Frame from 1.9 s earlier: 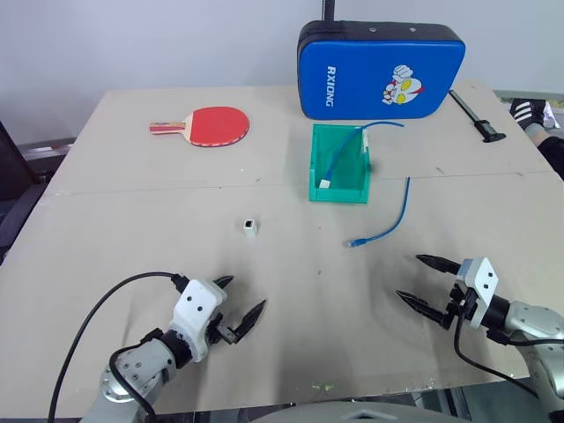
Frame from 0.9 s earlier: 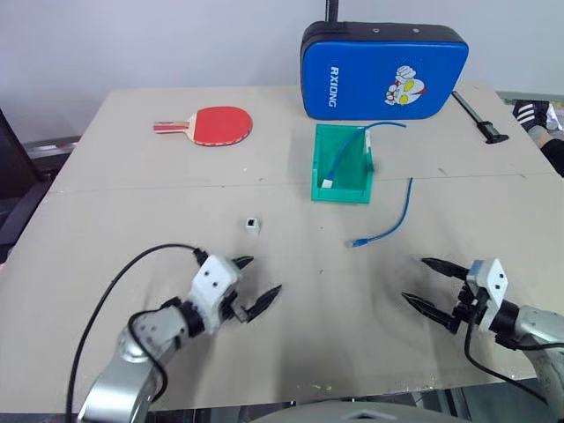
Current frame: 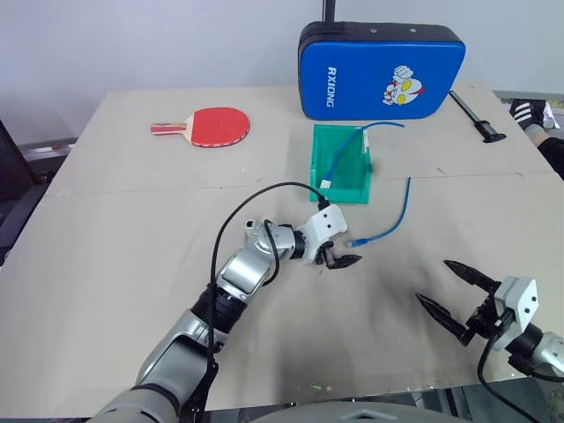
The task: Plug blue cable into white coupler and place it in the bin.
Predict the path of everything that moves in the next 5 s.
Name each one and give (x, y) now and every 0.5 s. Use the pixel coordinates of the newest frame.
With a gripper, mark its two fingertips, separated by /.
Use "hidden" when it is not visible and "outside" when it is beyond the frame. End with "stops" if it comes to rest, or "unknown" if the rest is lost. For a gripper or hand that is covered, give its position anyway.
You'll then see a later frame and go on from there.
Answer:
blue network cable: (393, 226) (389, 226) (349, 246) (345, 250) (344, 251) (342, 241) (360, 226) (374, 222) (384, 220) (399, 212) (408, 199)
left gripper: (344, 228)/(362, 256) (349, 245)/(351, 249) (303, 267)/(305, 271) (295, 260)/(307, 292) (280, 256)/(296, 290) (289, 257)/(293, 267) (323, 255)/(326, 259) (328, 251)/(336, 262) (325, 248)/(338, 267) (308, 240)/(332, 269) (252, 223)/(287, 239)
right gripper: (443, 260)/(415, 293) (440, 256)/(412, 288) (411, 277)/(397, 322) (397, 268)/(385, 314) (389, 263)/(378, 309) (389, 263)/(377, 308) (382, 271)/(370, 310) (369, 262)/(360, 290) (356, 249)/(350, 265) (351, 230)/(348, 236) (349, 222)/(346, 230)

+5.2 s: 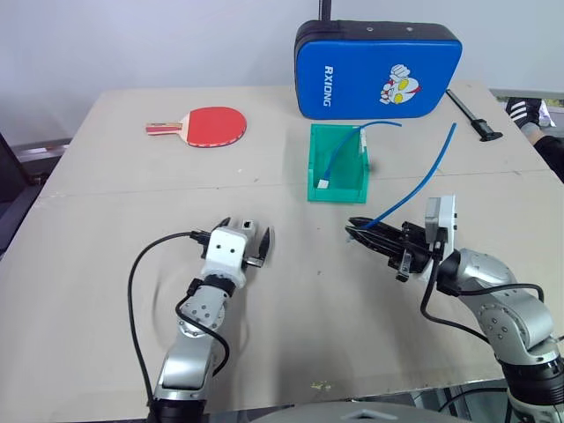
blue network cable: (412, 193) (413, 194) (351, 170) (323, 170) (329, 174) (345, 175) (345, 180) (336, 178) (324, 176) (324, 180) (319, 182)
white coupler: (250, 227) (248, 227) (276, 226) (286, 230) (297, 235) (307, 236) (307, 237) (307, 237) (307, 237) (306, 238) (304, 241)
left gripper: (230, 217)/(269, 226) (243, 226)/(255, 226) (270, 224)/(283, 226) (281, 228)/(293, 230) (293, 232)/(304, 236) (302, 233)/(314, 237) (302, 234)/(314, 238) (302, 234)/(314, 238) (303, 234)/(314, 239) (302, 236)/(313, 240) (297, 238)/(313, 246)
right gripper: (348, 219)/(345, 227) (351, 219)/(347, 227) (301, 202)/(297, 209) (282, 207)/(278, 215) (287, 211)/(283, 219) (301, 211)/(296, 218) (304, 217)/(300, 224) (303, 217)/(299, 224) (301, 218)/(297, 225) stops

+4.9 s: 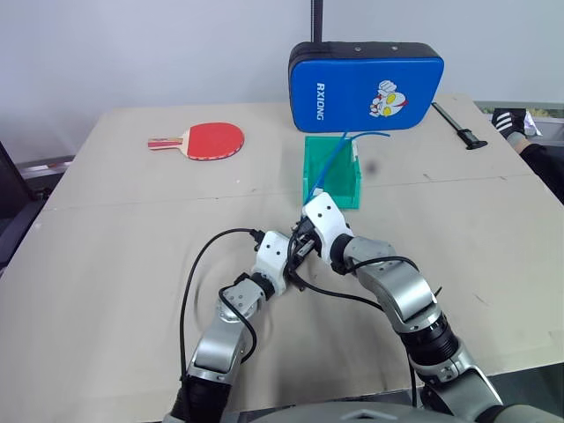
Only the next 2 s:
blue network cable: (317, 182) (328, 182) (351, 129) stops
white coupler: (302, 241) (309, 245) (326, 192) (332, 164) (332, 170)
left gripper: (298, 238)/(309, 242) (296, 241)/(326, 263) (257, 202)/(285, 233) (251, 177)/(283, 208) (253, 178)/(286, 207)
right gripper: (298, 222)/(294, 229) (300, 218)/(295, 224) (317, 170)/(314, 175) (332, 135)/(329, 139) (344, 116)/(338, 123)

